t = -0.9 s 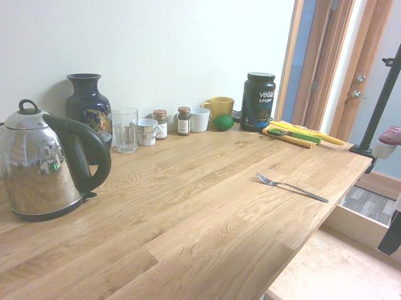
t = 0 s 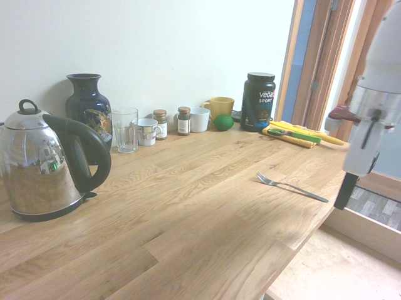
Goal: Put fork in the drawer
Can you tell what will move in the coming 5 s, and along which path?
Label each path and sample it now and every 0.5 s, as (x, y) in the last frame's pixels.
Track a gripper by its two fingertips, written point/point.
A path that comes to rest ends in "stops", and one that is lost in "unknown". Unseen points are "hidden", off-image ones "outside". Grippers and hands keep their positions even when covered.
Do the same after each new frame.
silver fork: (291, 186) (291, 186) (291, 186) (291, 186) (291, 186) (290, 187) (288, 188) (285, 181) (283, 170) (293, 163) (320, 179)
robot gripper: (338, 208)/(347, 191) (306, 189)/(318, 175) (291, 190)/(306, 177) (281, 189)/(295, 177) (279, 190)/(291, 181) (280, 190)/(287, 185) (280, 188)/(284, 185) (278, 181)/(282, 178) (276, 169)/(280, 166) (283, 163)/(287, 161) (311, 180)/(314, 177)

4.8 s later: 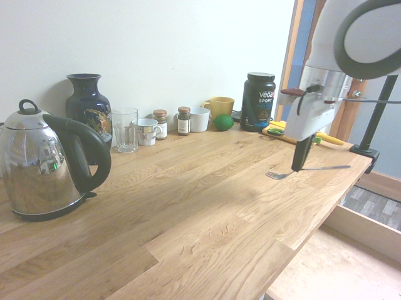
silver fork: (306, 170) (341, 192) (377, 214) (394, 235) (385, 255) (376, 274) (363, 286) (347, 287) (345, 291) (343, 294) (342, 296)
robot gripper: (295, 171)/(299, 169) (334, 193)/(337, 190) (373, 215)/(376, 212) (392, 236)/(394, 233) (382, 255)/(384, 252) (371, 274)/(374, 271) (359, 286)/(361, 283) (342, 287)/(345, 284) (342, 292)/(344, 289) (340, 296)/(345, 290) (340, 295)/(348, 283)

